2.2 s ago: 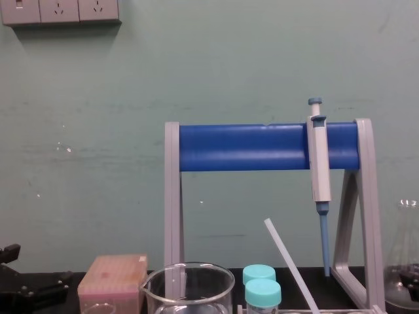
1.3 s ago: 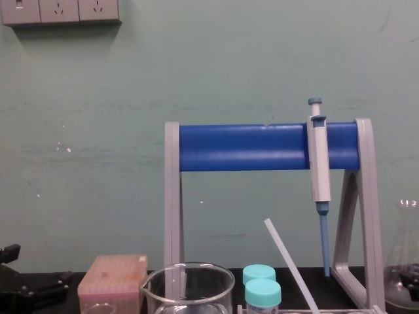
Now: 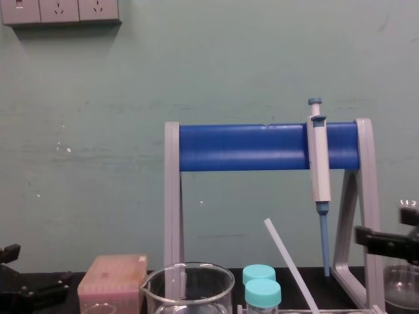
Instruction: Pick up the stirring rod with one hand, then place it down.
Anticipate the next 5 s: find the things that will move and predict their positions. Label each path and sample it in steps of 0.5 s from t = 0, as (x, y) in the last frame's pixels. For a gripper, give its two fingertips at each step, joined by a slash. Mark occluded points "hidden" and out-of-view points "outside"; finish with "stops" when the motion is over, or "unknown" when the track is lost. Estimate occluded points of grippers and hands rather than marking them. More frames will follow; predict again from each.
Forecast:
white stirring rod: (312, 304) (312, 304) (312, 304) (312, 304) (312, 304) (312, 301) (311, 298) (316, 269) (334, 216) (383, 153) (387, 155)
right black gripper: (358, 235)/(403, 216) (301, 244)/(339, 230) (264, 262)/(301, 243) (255, 262)/(293, 243) (259, 259)/(287, 244) (266, 252)/(286, 242) (273, 245)/(285, 239) (287, 213)/(296, 208) (315, 158)/(325, 154) (368, 97)/(381, 95) (372, 99)/(385, 97)

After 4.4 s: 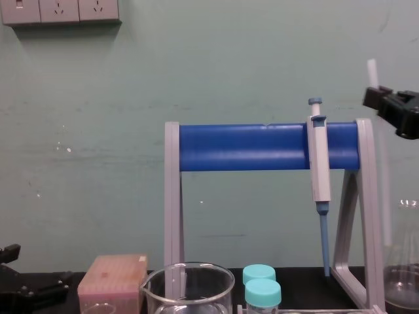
white stirring rod: (382, 152) (386, 154) (390, 156) (394, 158) (393, 161) (390, 163) (376, 172) (353, 202) (342, 235) (331, 258) (321, 281)
right black gripper: (367, 97)/(380, 94) (371, 99)/(384, 96) (375, 101)/(388, 98) (378, 103)/(392, 100) (376, 105)/(390, 102) (374, 107)/(387, 105) (362, 114)/(375, 111) (339, 136)/(353, 134) (324, 168)/(337, 166) (312, 195)/(323, 192) (299, 221)/(309, 217)

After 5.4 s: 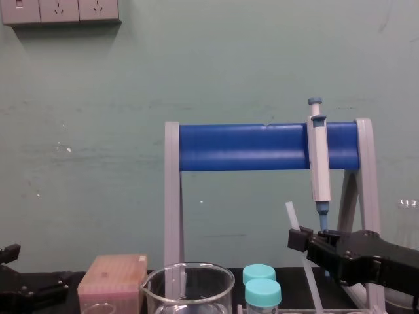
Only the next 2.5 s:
white stirring rod: (315, 297) (315, 299) (310, 303) stops
right black gripper: (291, 239)/(301, 235) (289, 239)/(300, 234) (281, 241)/(298, 230) (301, 244)/(331, 227) (368, 254)/(393, 234) (413, 269)/(418, 249)

